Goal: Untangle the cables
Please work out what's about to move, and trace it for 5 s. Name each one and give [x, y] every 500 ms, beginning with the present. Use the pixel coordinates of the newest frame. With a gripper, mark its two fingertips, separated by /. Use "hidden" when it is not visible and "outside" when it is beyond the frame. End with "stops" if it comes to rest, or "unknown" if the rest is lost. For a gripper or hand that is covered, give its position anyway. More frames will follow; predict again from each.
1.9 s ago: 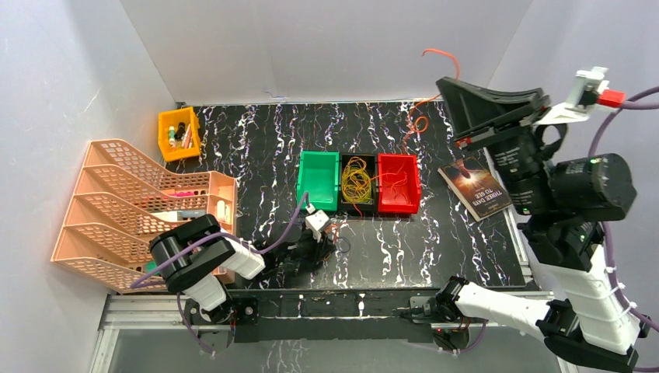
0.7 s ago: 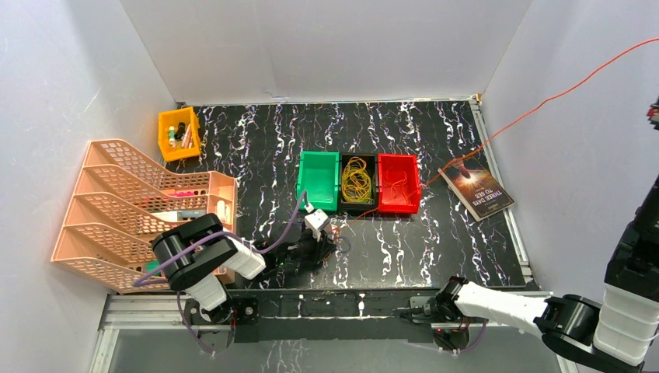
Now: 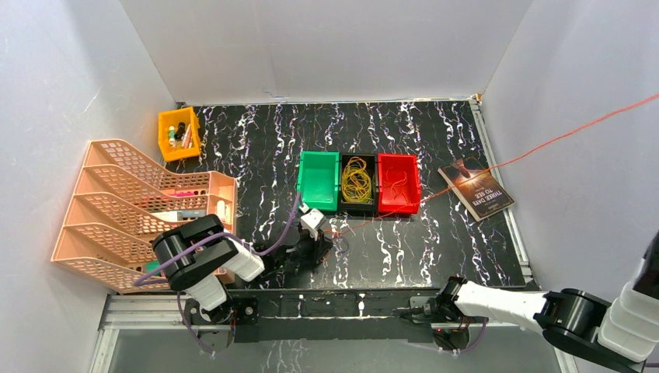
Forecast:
long orange cable: [496, 167] [602, 277] [519, 183] [493, 171] [483, 177] [484, 182] [483, 184] [482, 185] [482, 185] [481, 186] [474, 184]
robot's left gripper: [331, 242]/[332, 243] [329, 241]/[330, 242] [324, 235]/[335, 245] [330, 217]/[343, 234] [355, 200]/[367, 222] [408, 196]/[413, 218] [444, 212]/[444, 236] [462, 224]/[463, 248] [475, 230]/[477, 253] [473, 253]/[473, 254] [446, 227]/[446, 227]
robot's right gripper: outside outside outside [557, 49]/[557, 49] [505, 66]/[505, 66] [512, 75]/[512, 75] [504, 80]/[504, 80] [501, 82]/[501, 82] [500, 84]/[500, 84] [507, 87]/[507, 87] [497, 100]/[497, 100]

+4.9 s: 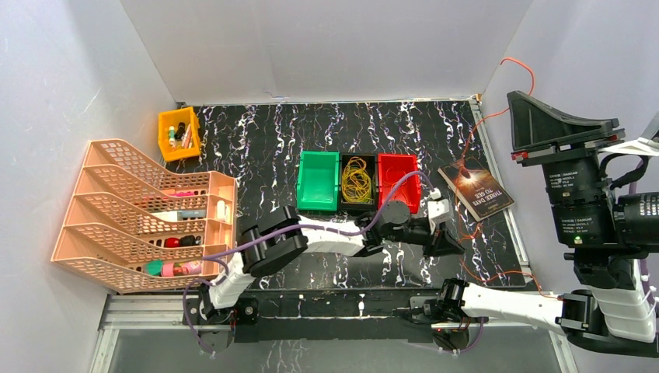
long orange cable: [480, 188] [457, 173] [432, 161] [407, 160] [396, 159] [401, 158] [410, 152] [410, 153] [403, 160] [406, 169] [406, 174]
robot's left gripper: [466, 251]/[466, 251] [422, 198]/[422, 198] [370, 174]/[370, 174] [366, 164]/[366, 164] [373, 155]/[373, 155] [374, 157]/[374, 157] [397, 143]/[397, 143] [386, 133]/[386, 133] [381, 148]/[381, 148] [393, 174]/[393, 174] [387, 165]/[396, 171]
robot's right gripper: [505, 91]/[505, 91] [502, 104]/[502, 104] [491, 109]/[491, 109] [404, 140]/[404, 140] [407, 133]/[407, 133] [431, 129]/[431, 129] [442, 130]/[442, 130] [426, 134]/[426, 134] [421, 152]/[421, 152] [438, 158]/[438, 158] [430, 155]/[430, 155]

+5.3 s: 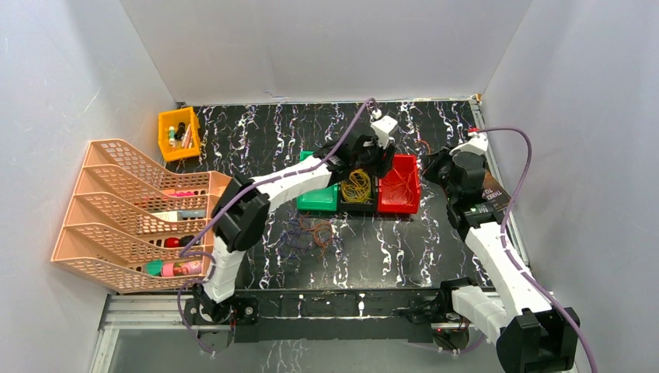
robot's left gripper: [381, 158]/[392, 166] [330, 160]/[350, 171] [307, 173]/[330, 182] [307, 176]/[330, 185] [309, 181]/[332, 190] [309, 183]/[332, 192] [308, 184]/[332, 193] [304, 183]/[329, 194] [294, 197]/[319, 205] [294, 218]/[316, 225] [287, 229]/[310, 234]
robot's right gripper: [426, 156]/[426, 156] [417, 148]/[417, 148] [410, 139]/[410, 139] [418, 145]/[418, 145] [413, 158]/[413, 158] [400, 182]/[400, 182] [395, 173]/[404, 172] [398, 171]/[411, 170] [391, 182]/[402, 181] [380, 207]/[390, 206] [344, 224]/[355, 223]

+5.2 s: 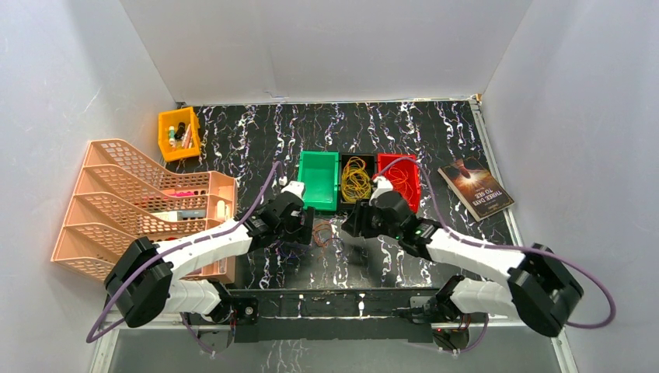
short orange cable: [323, 234] [323, 234] [322, 236] [328, 230] [334, 223] [340, 217] [362, 210] [381, 206] [387, 202] [388, 198] [389, 195]
robot's right gripper: [343, 225]/[354, 224] [325, 221]/[336, 222] [317, 218]/[329, 223] [313, 215]/[322, 220] [319, 217]/[319, 217] [335, 196]/[335, 196] [360, 184]/[360, 184] [357, 180]/[357, 180] [363, 166]/[363, 166] [366, 175]/[366, 175] [374, 171]/[374, 171]

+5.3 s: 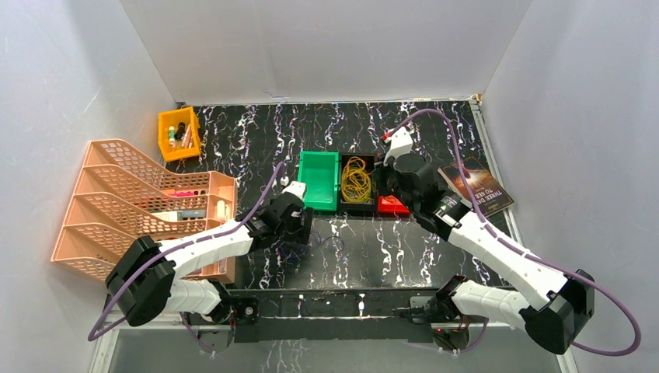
short orange cable: [390, 193] [394, 190] [399, 187] [401, 185] [402, 184] [402, 183] [400, 184] stops
robot's right gripper: [375, 172]/[375, 172] [384, 167]/[384, 167] [392, 157]/[392, 157] [395, 154]/[395, 154] [400, 151]/[400, 151] [406, 150]/[406, 150] [396, 153]/[396, 153] [392, 159]/[392, 159] [387, 168]/[387, 168] [388, 174]/[390, 174] [389, 168]/[399, 169]

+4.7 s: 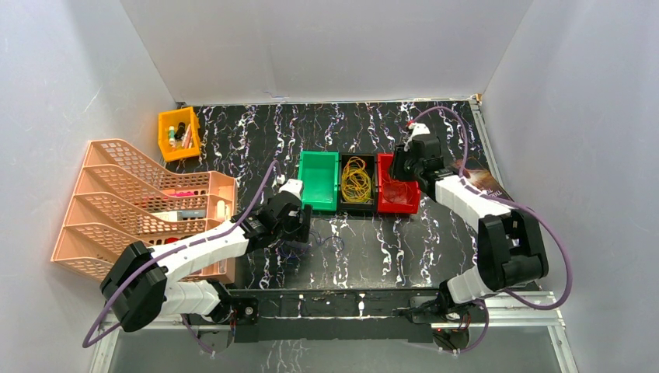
robot's left gripper: [288, 227]/[308, 231] [288, 227]/[307, 232] [287, 228]/[307, 232] [287, 229]/[307, 233] [287, 229]/[306, 234] [284, 225]/[304, 229] [279, 223]/[300, 227] [281, 227]/[301, 231] [299, 223]/[315, 226] [306, 225]/[313, 227] [307, 222]/[307, 222]
robot's right gripper: [389, 169]/[398, 170] [396, 164]/[407, 164] [391, 165]/[403, 166] [393, 166]/[395, 167] [392, 173]/[392, 173] [390, 173]/[399, 174] [398, 156]/[415, 157] [396, 166]/[414, 165] [396, 172]/[414, 172] [397, 171]/[414, 170] [401, 167]/[418, 166]

